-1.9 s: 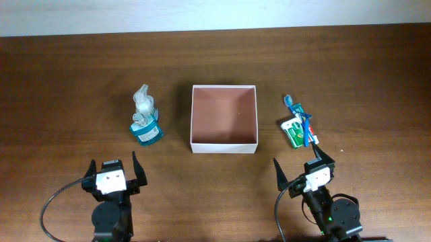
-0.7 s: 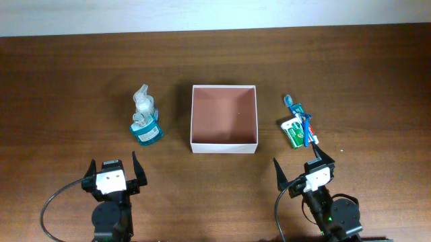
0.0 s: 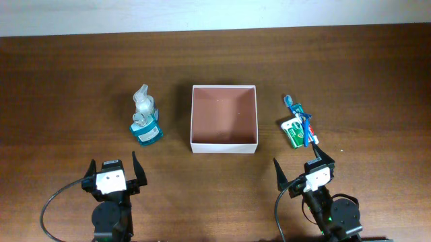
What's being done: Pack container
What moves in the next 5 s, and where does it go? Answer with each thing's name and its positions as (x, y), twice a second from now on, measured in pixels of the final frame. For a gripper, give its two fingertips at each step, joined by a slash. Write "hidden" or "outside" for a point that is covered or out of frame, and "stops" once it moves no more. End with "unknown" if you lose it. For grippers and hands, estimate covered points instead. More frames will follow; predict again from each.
robot's left gripper: (95, 160)/(132, 153) (102, 158)/(139, 154) (148, 146)/(180, 168) (112, 137)/(154, 151) (109, 133)/(150, 138) (125, 129)/(150, 127) (132, 124)/(155, 122) (130, 116)/(151, 114) (123, 115)/(157, 112) (127, 119)/(157, 116) (135, 119)/(150, 118)

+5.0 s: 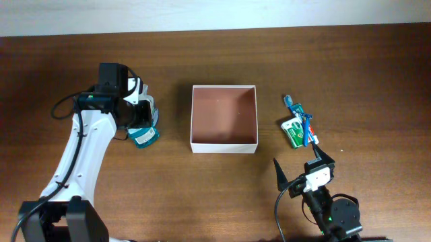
teal mouthwash bottle: (142, 132) (137, 135) (134, 137) stops
robot's left gripper: (135, 119)/(150, 118) (132, 120)/(147, 118) (122, 121)/(137, 117) (118, 126)/(140, 121) (120, 116)/(138, 112) (109, 121)/(128, 116) (111, 126)/(134, 123) (117, 126)/(138, 124) (118, 126)/(137, 125) stops

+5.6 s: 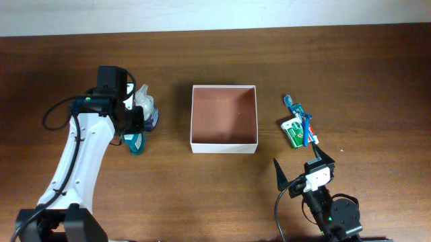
teal mouthwash bottle: (133, 138) (134, 137) (143, 126) (184, 111) (207, 102) (205, 95) (206, 95) hidden (202, 98) stops
robot's left gripper: (125, 126)/(136, 125) (125, 128)/(136, 128) (131, 113)/(142, 112) (174, 96)/(184, 97) (194, 82)/(205, 83) (193, 74)/(205, 75) (200, 75)/(211, 76) (199, 79)/(210, 79) (200, 78)/(211, 79) (201, 81)/(211, 81) (193, 82)/(211, 83)

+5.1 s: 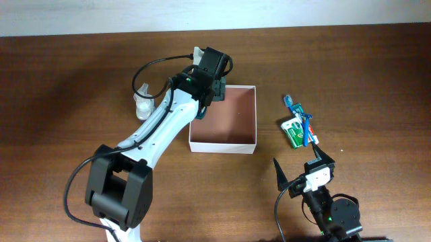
clear pump bottle with purple liquid: (146, 110) (146, 110) hidden (146, 110) (146, 110) (146, 110) (147, 110) (149, 110) (146, 112) (161, 113) (185, 112)
robot's left gripper: (185, 83)/(216, 85) (182, 81)/(215, 83) (141, 79)/(182, 81) (120, 90)/(155, 90) (133, 96)/(162, 96) (134, 95)/(159, 96) (139, 98)/(158, 98) (143, 96)/(152, 96) (145, 98)/(151, 98) (140, 83)/(148, 83) (200, 97)/(208, 99)

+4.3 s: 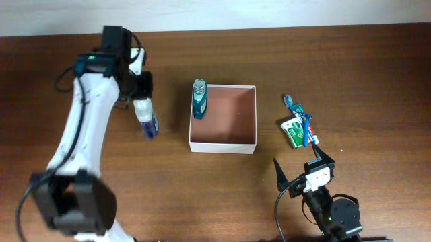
clear pump bottle with purple liquid: (145, 114) (185, 112) hidden hidden (199, 122) stops
robot's left gripper: (141, 93)/(147, 92) (180, 87)/(188, 89) (204, 103)/(212, 104) (194, 100)/(202, 101) (198, 101)/(205, 103) (196, 102)/(203, 104) (198, 106)/(204, 107) (189, 103)/(211, 108) (178, 98)/(205, 103) (149, 136)/(149, 136) (161, 144)/(161, 144)

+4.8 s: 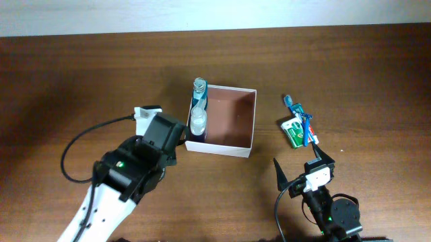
robot's left gripper: (152, 141)/(152, 141) (174, 142)/(174, 142) (174, 135)/(174, 135) (183, 130)/(183, 130) (187, 128)/(187, 128) (181, 130)/(181, 130) (178, 130)/(178, 130) (181, 129)/(181, 129) (184, 129)/(184, 129) (188, 129)/(188, 129) (191, 128)/(191, 128)

